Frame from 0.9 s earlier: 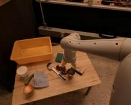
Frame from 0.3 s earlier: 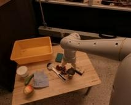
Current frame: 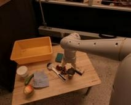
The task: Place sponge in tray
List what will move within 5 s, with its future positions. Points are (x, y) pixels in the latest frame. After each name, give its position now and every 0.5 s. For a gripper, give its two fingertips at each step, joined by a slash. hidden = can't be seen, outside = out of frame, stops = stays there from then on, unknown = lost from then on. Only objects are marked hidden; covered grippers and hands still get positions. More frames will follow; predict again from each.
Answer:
robot's right gripper: (63, 65)/(75, 67) (63, 66)/(75, 67) (63, 66)/(75, 67) (63, 65)/(75, 67) (59, 57)/(71, 59) (53, 51)/(64, 53) (56, 51)/(66, 53) (57, 54)/(67, 55) (54, 55)/(64, 56) (54, 56)/(64, 57) (54, 57)/(63, 57)

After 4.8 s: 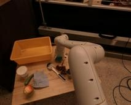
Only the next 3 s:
green sponge: (59, 58) (59, 56) (60, 55) (61, 53) (56, 46) (47, 43) (40, 47)
robot's right gripper: (54, 57)/(63, 57) (54, 57)/(63, 58) (56, 58)/(60, 58) (61, 53)/(61, 53) (60, 44)/(61, 44) (47, 41)/(49, 41) (36, 47)/(44, 47)

